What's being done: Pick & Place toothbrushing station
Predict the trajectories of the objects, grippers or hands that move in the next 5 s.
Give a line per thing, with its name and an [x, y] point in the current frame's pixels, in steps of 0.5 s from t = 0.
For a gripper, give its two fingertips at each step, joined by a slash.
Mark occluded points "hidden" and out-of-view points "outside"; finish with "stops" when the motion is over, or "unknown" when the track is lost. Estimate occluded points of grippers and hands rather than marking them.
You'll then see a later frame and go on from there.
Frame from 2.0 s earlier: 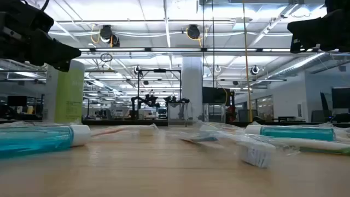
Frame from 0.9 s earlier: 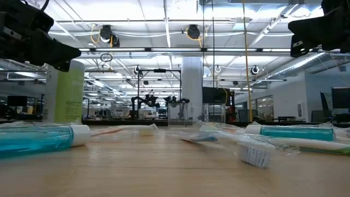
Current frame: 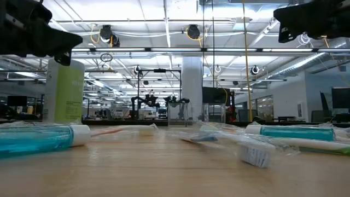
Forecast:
wrapped grey toothbrush: [44, 126] [44, 126] [44, 126] [44, 126] [44, 126] [44, 126] [44, 126] [44, 126] [46, 126] [52, 126] [99, 99]
robot's left gripper: [83, 39]/[81, 37] [88, 28]/[87, 27] [111, 36]/[110, 35] [112, 56]/[112, 56] [82, 78]/[83, 77] [86, 80]/[87, 80] [121, 69]/[122, 68] [84, 89]/[89, 89] [55, 119]/[65, 123] [59, 131]/[64, 133] [107, 107]/[108, 107]
robot's right gripper: [276, 10]/[275, 10] [268, 13]/[267, 13] [259, 29]/[259, 29] [254, 41]/[254, 41] [254, 41]/[254, 41] [254, 41]/[254, 41] [254, 41]/[254, 41] [254, 41]/[254, 41] [255, 45]/[255, 45] stops

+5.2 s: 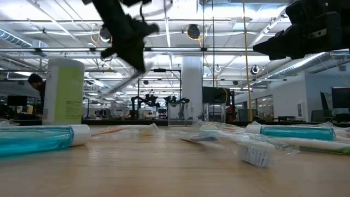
wrapped grey toothbrush: [129, 80] [177, 42] [180, 87] [182, 96] [183, 99] stops
robot's left gripper: [146, 69]/[147, 69] [177, 33]/[178, 33] [183, 79]/[184, 79] [182, 82]/[186, 82] [168, 65]/[176, 66] [165, 39]/[172, 35] [167, 37]/[171, 28] [167, 35]/[171, 26] [142, 56]/[144, 47] [163, 86]/[160, 82] [227, 82]/[224, 79]

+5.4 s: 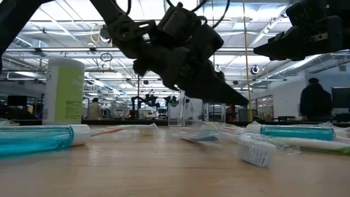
small blue mouthwash bottle: [290, 133] [290, 133] [289, 132] [273, 121] [213, 86] [189, 80] [190, 92] [191, 105] [191, 112] stops
robot's left gripper: [248, 101]/[244, 100] [264, 122]/[257, 120] [256, 135]/[252, 136] [250, 111]/[247, 113] [194, 70]/[190, 75] [181, 71]/[177, 74] [184, 81]/[180, 84] [186, 90]/[180, 94] [188, 91]/[181, 96] [190, 85]/[185, 91] [173, 52]/[172, 55]

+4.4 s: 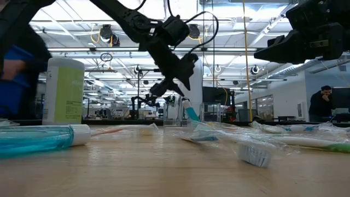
robot's left gripper: [190, 88]/[185, 94] [182, 59]/[179, 64] [128, 40]/[128, 38] [119, 51]/[116, 49] [108, 72]/[105, 70] [117, 65]/[114, 64] [133, 53]/[130, 52] stops
robot's right gripper: [256, 53]/[256, 53] [256, 53]/[256, 53] [256, 54]/[256, 54] [253, 39]/[253, 39] [253, 12]/[253, 13] [248, 16]/[248, 16] [221, 26]/[221, 26] [259, 90]/[263, 92] [320, 125]/[328, 124] [310, 121]/[321, 122] [320, 134]/[331, 135]

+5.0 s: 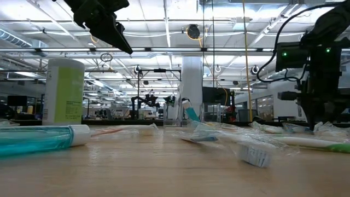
wrapped blue toothbrush: [309, 130] [313, 129] [287, 107] [235, 68] [221, 67] [208, 78] [211, 90] [215, 96] [210, 97] [204, 98] [204, 98]
robot's left gripper: [133, 53]/[130, 51] [133, 53]/[130, 51] [133, 53]/[130, 51] [133, 53]/[131, 50] [133, 52]/[131, 50] [133, 52]/[131, 50] [133, 53]/[131, 50] [135, 51]/[133, 48] [145, 52]/[145, 49] [169, 66]/[169, 65] [183, 70]/[185, 72]
robot's right gripper: [320, 134]/[331, 135] [327, 136]/[328, 136] [269, 102]/[269, 102] [236, 61]/[236, 61] [221, 59]/[221, 59] [213, 75]/[213, 75] [214, 83]/[214, 83] [217, 91]/[217, 91] [213, 93]/[218, 92] stops

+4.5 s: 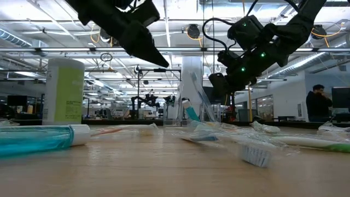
robot's left gripper: [169, 66]/[169, 65] [183, 70]/[185, 72] [185, 94]/[188, 97] [182, 99]/[183, 103] [180, 97]/[182, 101] [184, 93]/[186, 97] [183, 94]/[185, 97] [183, 85]/[186, 89] [135, 52]/[133, 46] [127, 80]/[126, 70] [136, 133]/[139, 130]
robot's right gripper: [213, 95]/[220, 93] [214, 95]/[220, 92] [214, 96]/[220, 94] [215, 97]/[221, 95] [215, 97]/[221, 95] [215, 97]/[221, 95] [215, 97]/[221, 95] [216, 98]/[222, 96] [210, 93]/[215, 91] [201, 85]/[206, 83] [199, 84]/[205, 85]

